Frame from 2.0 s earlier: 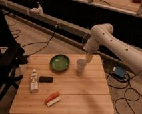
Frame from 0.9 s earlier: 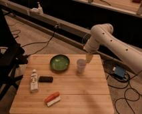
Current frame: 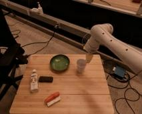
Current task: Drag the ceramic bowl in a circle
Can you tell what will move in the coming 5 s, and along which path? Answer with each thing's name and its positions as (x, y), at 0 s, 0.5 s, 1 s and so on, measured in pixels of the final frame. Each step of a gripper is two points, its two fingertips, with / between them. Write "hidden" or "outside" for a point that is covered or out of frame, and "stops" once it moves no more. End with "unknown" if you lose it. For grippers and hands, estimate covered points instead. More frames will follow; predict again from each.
green ceramic bowl: (60, 63) (60, 63) (60, 63) (60, 63) (60, 63) (60, 63) (60, 63) (59, 64) (58, 65) (60, 63) (55, 61)
robot's right gripper: (87, 62)/(85, 50) (79, 62)/(75, 49) (70, 65)/(65, 54) (68, 66)/(63, 55) (66, 69)/(60, 58) (63, 73)/(57, 63) (61, 74)/(58, 68) (60, 71)/(59, 70) (61, 70)/(61, 69) (65, 68)/(65, 67) (60, 65)/(59, 64)

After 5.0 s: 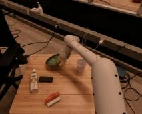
green ceramic bowl: (55, 61) (49, 66) (52, 65) (56, 63) (50, 63) (48, 70) (59, 68) (57, 65) (51, 62) (55, 61) (60, 60)
robot's right gripper: (60, 65)/(59, 64) (55, 69)/(55, 69) (62, 73)/(62, 72) (64, 68)/(64, 68) (56, 67)/(55, 66) (56, 73)/(55, 73) (66, 74)/(66, 73) (65, 67)/(65, 66) (57, 65)/(57, 65) (60, 69)/(59, 68) (69, 69)/(68, 69)

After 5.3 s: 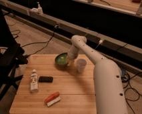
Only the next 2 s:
green ceramic bowl: (63, 60) (61, 62) (59, 65) (57, 67) (57, 62)
robot's right gripper: (68, 65)/(68, 65) (61, 63)/(61, 63) (57, 68)/(57, 67) (64, 72)/(64, 71) (67, 67)/(66, 66)

